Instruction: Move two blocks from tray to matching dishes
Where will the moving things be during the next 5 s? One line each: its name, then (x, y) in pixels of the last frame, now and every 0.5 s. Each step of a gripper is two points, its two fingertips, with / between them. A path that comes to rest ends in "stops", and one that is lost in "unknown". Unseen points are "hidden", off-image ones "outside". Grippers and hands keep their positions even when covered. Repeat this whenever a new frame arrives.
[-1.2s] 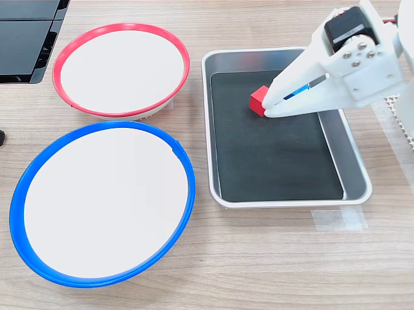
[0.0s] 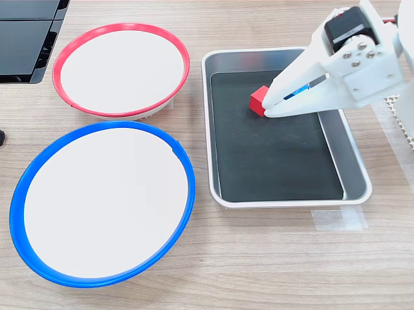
red cube: (263, 101) (263, 101) (263, 101) (255, 99) (151, 57) (128, 64) (131, 84) (132, 92) hidden hidden hidden
blue cube: (295, 94) (295, 94) (295, 94) (296, 95) (296, 95) (296, 95) (296, 95) (290, 91) (185, 135) (117, 181) (115, 205)
white robot gripper: (263, 107)/(265, 114) (258, 104)/(269, 101) (250, 96)/(273, 81) (248, 109)/(265, 95) (139, 65)/(170, 60) (175, 71)/(202, 63) (256, 93)/(273, 79) (279, 99)/(294, 85) (168, 140)/(198, 129) (140, 145)/(168, 139) (208, 104)/(219, 107)

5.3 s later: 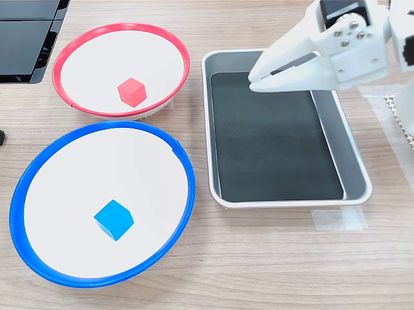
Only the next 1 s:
white robot gripper: (250, 79)/(250, 88) (257, 88)/(258, 95) (262, 94)/(263, 101)

